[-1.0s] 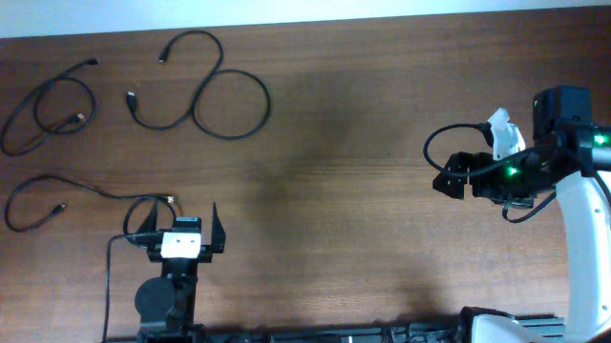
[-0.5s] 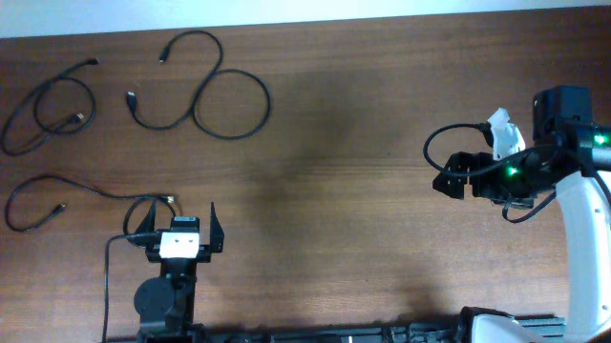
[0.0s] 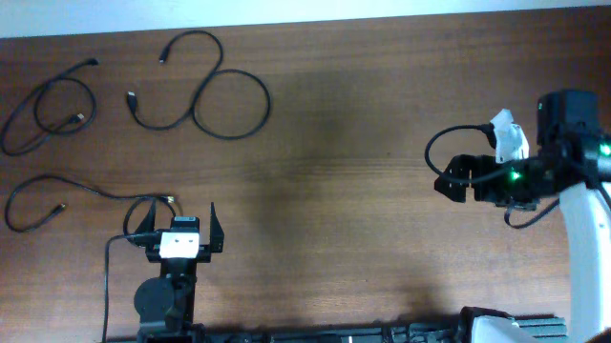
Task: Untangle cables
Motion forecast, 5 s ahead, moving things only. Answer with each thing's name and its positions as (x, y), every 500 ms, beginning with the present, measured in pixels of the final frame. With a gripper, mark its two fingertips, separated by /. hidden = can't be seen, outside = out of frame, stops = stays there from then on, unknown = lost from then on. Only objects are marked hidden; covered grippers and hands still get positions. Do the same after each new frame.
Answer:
robot's right gripper: (437, 186)/(482, 192) (436, 243)/(488, 224) (455, 214)/(520, 194) (422, 200)/(475, 181) (414, 199)/(462, 181) (415, 199)/(464, 182) (417, 198)/(466, 181) (436, 189)/(487, 185) stops

